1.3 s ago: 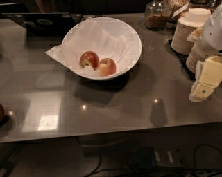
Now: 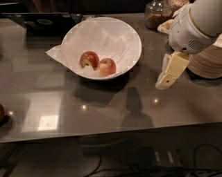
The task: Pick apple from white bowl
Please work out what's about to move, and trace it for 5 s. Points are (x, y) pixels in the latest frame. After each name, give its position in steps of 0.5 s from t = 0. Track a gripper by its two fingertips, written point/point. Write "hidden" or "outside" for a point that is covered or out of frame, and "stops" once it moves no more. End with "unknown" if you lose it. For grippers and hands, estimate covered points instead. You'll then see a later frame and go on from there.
robot gripper: (159, 87)/(159, 29) (149, 80)/(150, 23) (145, 76)/(148, 20) (135, 66)/(138, 22) (126, 58)/(129, 24) (120, 54)/(121, 26) (116, 59)/(115, 33) (111, 63)/(109, 40) (109, 66)/(106, 45) (109, 70)/(107, 48) (108, 73)/(106, 52)

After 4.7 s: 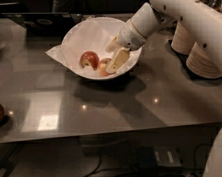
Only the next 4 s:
red-yellow apple: (106, 67) (106, 67) (106, 67) (106, 67) (106, 67) (108, 66) (113, 59) (115, 50) (109, 44)
robot gripper: (109, 71)/(107, 50) (108, 74)/(106, 54) (106, 76)/(104, 58) (106, 76)/(104, 59) (105, 76)/(103, 60) (107, 74)/(105, 59) (113, 67)/(109, 50) (115, 59)/(110, 41) (110, 53)/(103, 32)

